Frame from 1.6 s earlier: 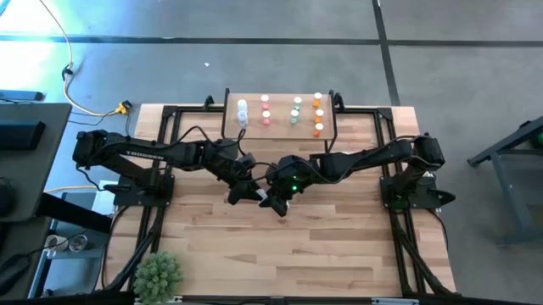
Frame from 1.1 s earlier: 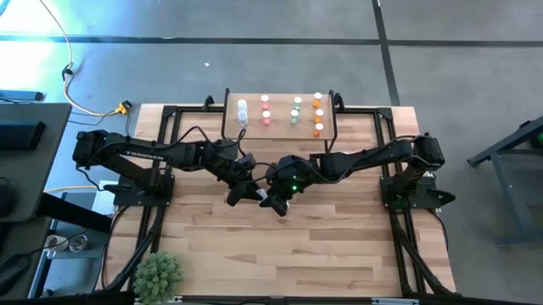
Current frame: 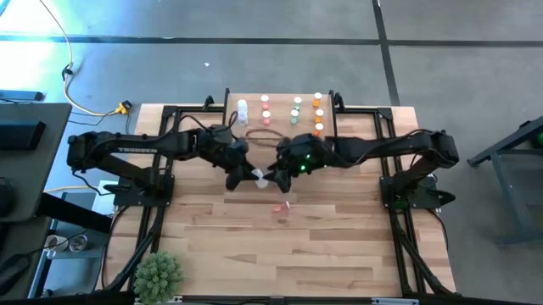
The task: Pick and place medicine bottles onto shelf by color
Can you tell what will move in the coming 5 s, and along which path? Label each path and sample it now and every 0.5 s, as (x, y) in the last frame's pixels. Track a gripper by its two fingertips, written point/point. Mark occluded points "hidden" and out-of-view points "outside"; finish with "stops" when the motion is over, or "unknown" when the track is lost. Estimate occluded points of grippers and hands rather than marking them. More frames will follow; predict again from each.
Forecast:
white medicine bottle: (260, 178) (250, 156) (241, 135) hidden hidden hidden hidden (243, 128) hidden hidden (243, 128)
robot's left gripper: (259, 175)/(259, 180) (242, 151)/(244, 157) (234, 127)/(238, 133) (236, 121)/(240, 126) (241, 126)/(245, 132) (242, 125)/(246, 130) (240, 124)/(246, 131) (240, 121)/(247, 130) (241, 109)/(249, 119) (238, 106)/(244, 117) (248, 125)/(251, 137)
robot's right gripper: (263, 178)/(267, 170) (272, 140)/(277, 133) (286, 109)/(291, 102) (293, 100)/(299, 93) (295, 101)/(301, 95) (296, 102)/(302, 96) (297, 106)/(303, 99) (298, 106)/(304, 99) (299, 109)/(305, 102) (304, 116)/(310, 110) (297, 136)/(304, 132)

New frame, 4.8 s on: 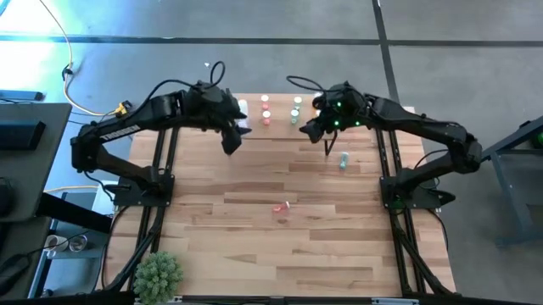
pink medicine bottle: (282, 208) (282, 208) (282, 208) (282, 208) (282, 208) (282, 208) hidden hidden hidden (280, 202) (265, 180)
robot's left gripper: (246, 115)/(250, 128) (253, 139)/(256, 152) (261, 175)/(260, 188) (277, 194)/(276, 208) (280, 197)/(281, 210) (281, 198)/(282, 211) (280, 198)/(282, 210) (278, 199)/(279, 210) (278, 205)/(278, 209) (278, 201)/(277, 206) (264, 181)/(263, 186)
robot's right gripper: (300, 128)/(306, 123) (298, 143)/(306, 139) (306, 165)/(315, 161) (308, 168)/(317, 163) (308, 168)/(316, 164) (307, 167)/(316, 163) (308, 167)/(316, 163) (308, 167)/(317, 163) (307, 167)/(316, 162) (294, 160)/(302, 157) (280, 136)/(286, 132)

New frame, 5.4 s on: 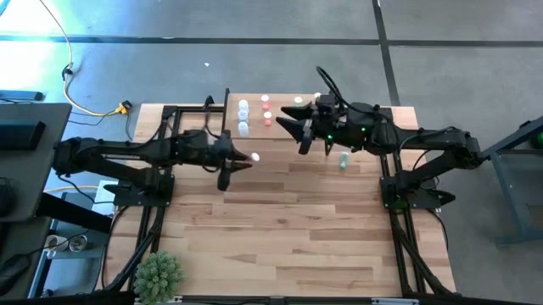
pink medicine bottle: (252, 159) (249, 136) (252, 135) (255, 135) (257, 134) (257, 134) (257, 134) (260, 135) (264, 130) (268, 123) (271, 120)
robot's left gripper: (253, 162)/(253, 166) (251, 139)/(252, 144) (259, 140)/(260, 145) (259, 136)/(260, 140) (259, 136)/(260, 141) (259, 136)/(260, 141) (259, 136)/(260, 140) (259, 133)/(260, 143) (254, 126)/(256, 137) (244, 116)/(248, 126) (230, 104)/(236, 114)
robot's right gripper: (277, 118)/(281, 110) (264, 118)/(267, 106) (256, 128)/(258, 117) (257, 131)/(260, 121) (251, 134)/(254, 125) (252, 133)/(253, 129) (252, 134)/(254, 129) (254, 137)/(255, 132) (269, 120)/(271, 115) (272, 116)/(274, 111) (267, 120)/(271, 116)

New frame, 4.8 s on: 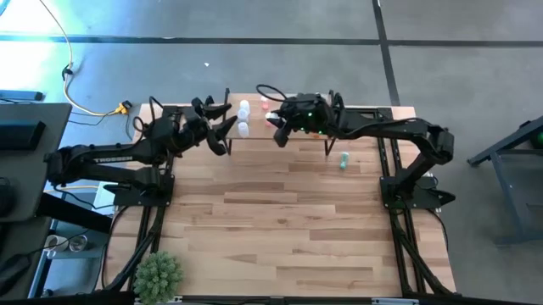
robot's right gripper: (268, 118)/(271, 113) (270, 122)/(274, 119) (270, 122)/(275, 120) (269, 121)/(274, 119) (267, 120)/(272, 117) (267, 119)/(271, 116) (266, 119)/(270, 116) (265, 118)/(269, 115) (265, 116)/(270, 113) (262, 123)/(267, 119) (257, 127)/(261, 123)

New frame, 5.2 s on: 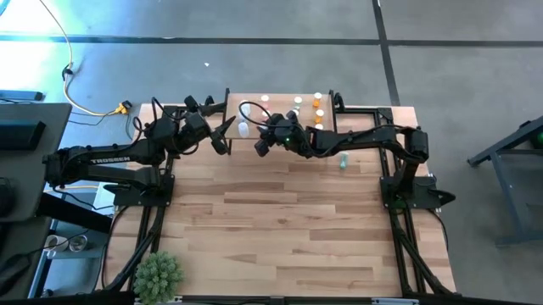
robot's right gripper: (257, 127)/(261, 123) (259, 127)/(263, 123) (259, 127)/(264, 122) (259, 126)/(264, 121) (258, 126)/(265, 120) (257, 123)/(264, 117) (268, 107)/(276, 101) (311, 94)/(320, 90) (347, 102)/(357, 101) (372, 121)/(382, 120) (372, 137)/(382, 137)

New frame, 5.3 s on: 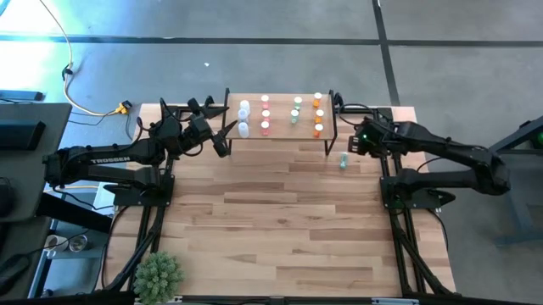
robot's right gripper: (360, 149)/(369, 150) (348, 157)/(356, 161) (346, 158)/(353, 163) (342, 158)/(348, 163) (338, 160)/(344, 164) (337, 160)/(344, 165) (343, 164)/(349, 168) (344, 165)/(348, 167) (345, 165)/(347, 167) (344, 158)/(347, 160) (346, 143)/(349, 144)

